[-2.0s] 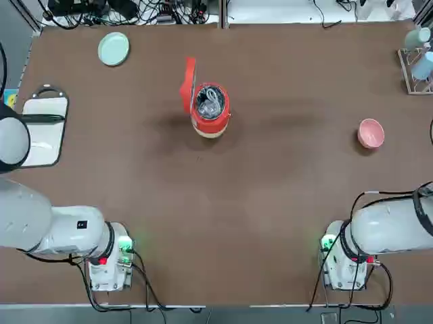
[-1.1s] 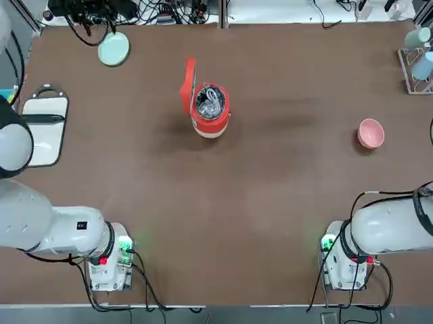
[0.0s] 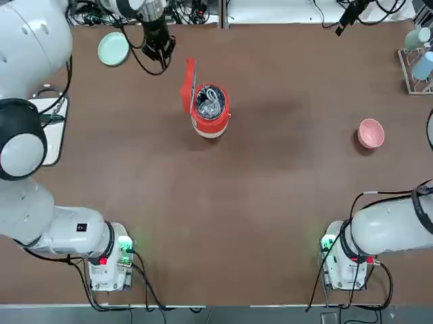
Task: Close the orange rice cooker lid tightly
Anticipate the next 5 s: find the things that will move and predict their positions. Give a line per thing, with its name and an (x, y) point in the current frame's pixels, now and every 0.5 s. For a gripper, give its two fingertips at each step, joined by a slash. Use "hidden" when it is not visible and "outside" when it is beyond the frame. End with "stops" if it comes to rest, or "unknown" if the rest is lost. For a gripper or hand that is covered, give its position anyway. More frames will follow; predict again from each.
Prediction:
left gripper: (163, 68)/(166, 67) (181, 78)/(183, 77) (194, 83)/(197, 82) (206, 95)/(209, 95) (208, 99)/(211, 98) (187, 67)/(201, 63) (145, 38)/(165, 34) outside outside outside outside
right gripper: (336, 32)/(339, 36) (322, 42)/(320, 55) (294, 57)/(294, 71) (267, 75)/(266, 90) (250, 93)/(249, 109) (242, 107)/(241, 122) (236, 111)/(235, 126) (233, 112)/(232, 126) (231, 111)/(230, 125) stops

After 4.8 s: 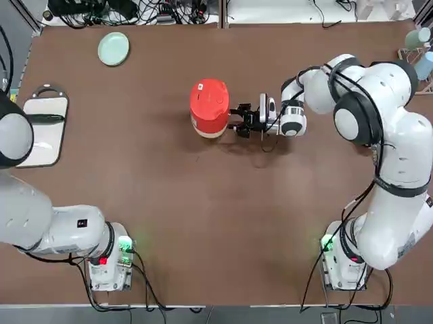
right gripper: (229, 111)/(228, 126) (229, 112)/(227, 126) (228, 113)/(227, 127) (228, 115)/(227, 125) (228, 115)/(227, 124) (228, 114)/(226, 126) (227, 113)/(226, 127) (229, 109)/(228, 126) (236, 98)/(235, 117) (250, 74)/(251, 94) (269, 48)/(271, 68)

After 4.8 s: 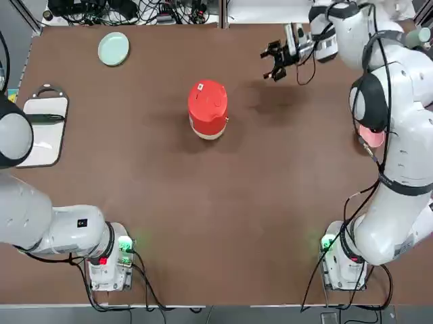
right gripper: (260, 55)/(264, 77) (282, 36)/(281, 54) (298, 20)/(295, 35) (296, 17)/(295, 30) (296, 14)/(297, 23) (300, 15)/(309, 15) (304, 20)/(320, 14) (308, 23)/(327, 18) (316, 14)/(337, 9) (322, 11)/(342, 7) (334, 12)/(356, 8)

